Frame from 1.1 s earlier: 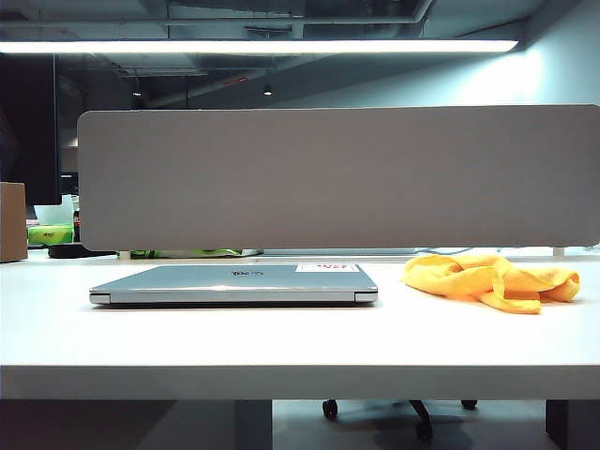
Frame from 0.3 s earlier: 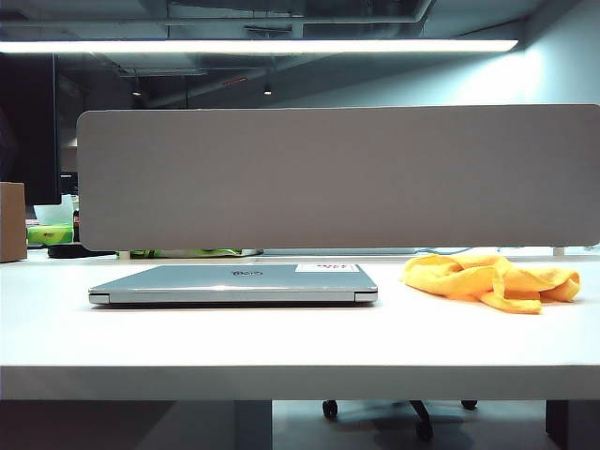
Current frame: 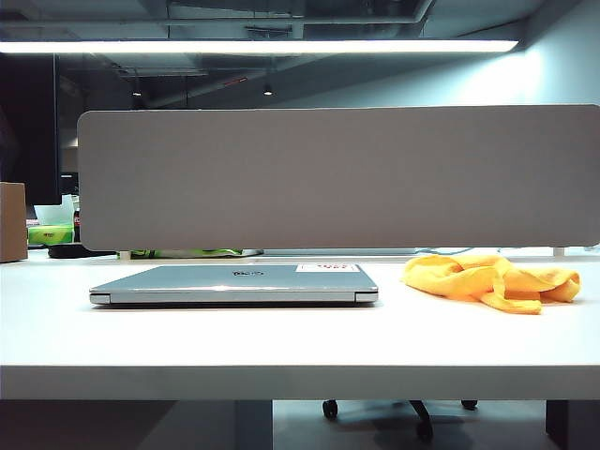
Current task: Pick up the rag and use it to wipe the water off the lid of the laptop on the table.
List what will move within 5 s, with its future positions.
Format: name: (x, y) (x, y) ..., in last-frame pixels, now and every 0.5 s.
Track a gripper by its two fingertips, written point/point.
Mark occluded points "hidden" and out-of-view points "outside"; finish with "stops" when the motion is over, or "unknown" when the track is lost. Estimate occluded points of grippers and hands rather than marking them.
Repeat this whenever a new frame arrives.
yellow rag: (491, 280) (491, 280) (491, 280) (491, 281) (490, 282) (381, 226) (264, 212) (220, 263) (220, 262) (312, 219) (400, 141)
robot's right gripper: outside outside (496, 129)/(556, 135) (476, 226)/(530, 221) (485, 294)/(522, 290) (372, 164)/(374, 164) (264, 206)/(266, 206) (227, 275)/(229, 274) (252, 260)/(254, 259) (312, 222)/(314, 222) (410, 97)/(412, 97)

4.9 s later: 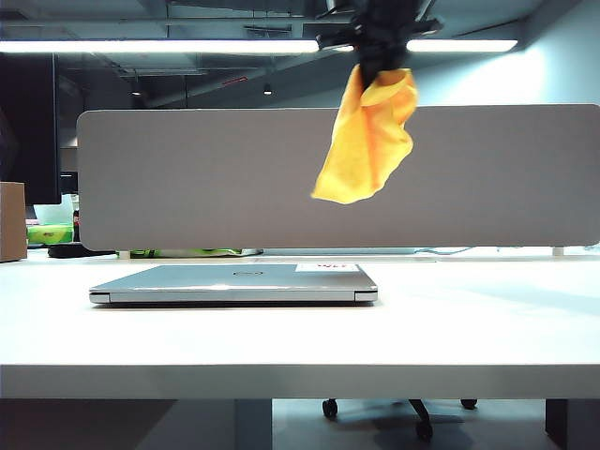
yellow rag: (367, 138) (484, 154) (454, 279) stops
robot's right gripper: (372, 95)/(374, 95) (437, 94)/(486, 85) (468, 1)/(481, 0) outside outside outside outside outside outside outside outside

